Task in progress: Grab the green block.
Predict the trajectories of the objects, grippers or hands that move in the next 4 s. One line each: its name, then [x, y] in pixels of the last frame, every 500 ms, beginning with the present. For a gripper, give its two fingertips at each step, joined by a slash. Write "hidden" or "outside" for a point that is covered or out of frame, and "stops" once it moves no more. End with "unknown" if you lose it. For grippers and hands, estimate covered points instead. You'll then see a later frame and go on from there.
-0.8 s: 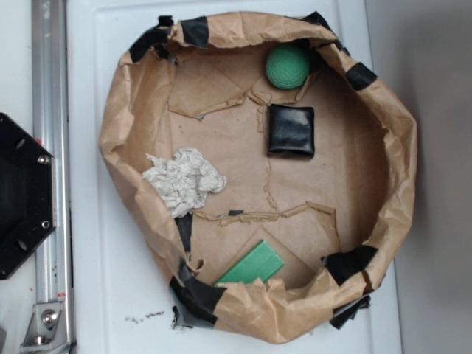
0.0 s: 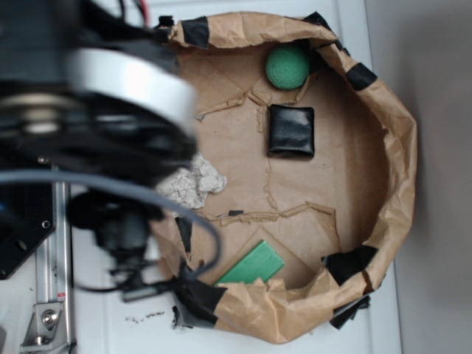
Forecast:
green block: [248, 271] [248, 271] [248, 271] [248, 272] [248, 273] [251, 274] [240, 220] [230, 182] [223, 164]
black robot gripper: [133, 159]/[127, 225] [191, 166]/[225, 218] [216, 168]/[257, 212] [225, 205]/[265, 244] [235, 243]/[273, 276] [247, 256]/[279, 286] [245, 204]/[252, 235] [238, 166]/[234, 200] [230, 148]/[225, 182]

